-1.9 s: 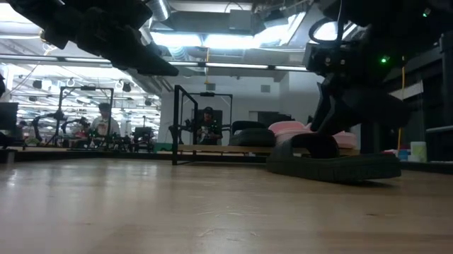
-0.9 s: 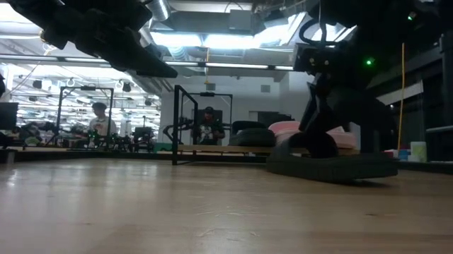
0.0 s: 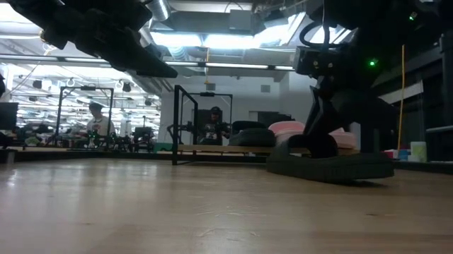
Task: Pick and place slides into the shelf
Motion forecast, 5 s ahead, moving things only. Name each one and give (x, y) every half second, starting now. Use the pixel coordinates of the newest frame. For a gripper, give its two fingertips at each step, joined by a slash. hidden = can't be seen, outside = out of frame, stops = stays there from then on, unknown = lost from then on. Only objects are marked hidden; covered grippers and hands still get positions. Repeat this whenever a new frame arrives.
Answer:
black slide sandal: (328, 162) (328, 162) (328, 162) (328, 162) (328, 161) (328, 161) (328, 160) (328, 160) (321, 145) (299, 105) (285, 78)
robot's right gripper: (308, 140)/(306, 136) (308, 140)/(306, 136) (309, 141)/(306, 136) (309, 141)/(306, 135) (311, 149)/(308, 143) (308, 148)/(306, 142) (307, 147)/(304, 141) (311, 147)/(309, 144) (303, 138)/(303, 137) (286, 95)/(286, 95) (274, 71)/(274, 71)

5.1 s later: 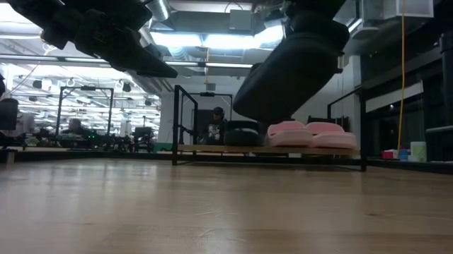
black slide sandal: (286, 78) (256, 77) (231, 78) (223, 84) (213, 93) (205, 100) (202, 106) (201, 115) (202, 118) stops
robot's right gripper: (275, 72)/(274, 71) (255, 66)/(255, 66) (237, 70)/(237, 70) (231, 75)/(231, 75) (218, 92)/(218, 91) (213, 86)/(213, 86) (212, 94)/(213, 94) (211, 106)/(211, 106) stops

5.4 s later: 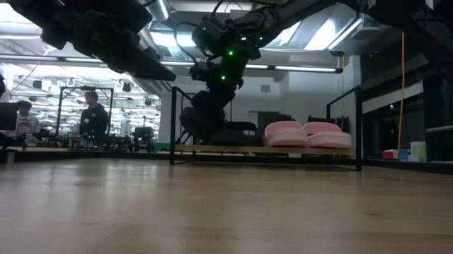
black slide sandal: (201, 123) (200, 124) (199, 127) (197, 131) stops
robot's left gripper: (173, 78)/(165, 74) (173, 78)/(165, 74) (173, 78)/(165, 74) (173, 78)/(165, 73) (173, 78)/(165, 73) (173, 78)/(165, 73) (174, 76)/(166, 72) (177, 71)/(171, 66) (164, 52)/(164, 52) (166, 39)/(166, 39) (161, 16)/(161, 16)
robot's right gripper: (210, 114)/(210, 114) (210, 114)/(210, 113) (210, 116)/(212, 113) (211, 119)/(214, 113) (211, 120)/(215, 113) (209, 115)/(215, 105) (207, 97)/(212, 94) (209, 78)/(209, 78) (211, 89)/(211, 88) (240, 44)/(240, 44) outside

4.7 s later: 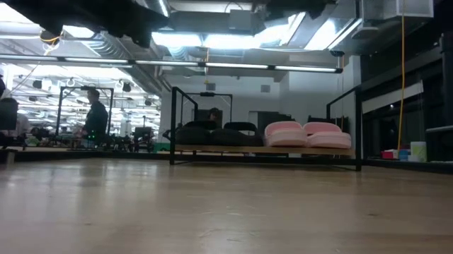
robot's left gripper: (166, 22)/(166, 22) (155, 30)/(155, 30) (142, 41)/(142, 41) (136, 43)/(136, 43) (129, 47)/(129, 47) stops
robot's right gripper: (265, 11)/(265, 12) (314, 11)/(314, 11) (330, 34)/(329, 35) (338, 29)/(338, 29) (357, 33)/(357, 34) (385, 34)/(384, 34) (417, 38)/(414, 39) (405, 23)/(403, 24) (382, 50)/(380, 50) stops

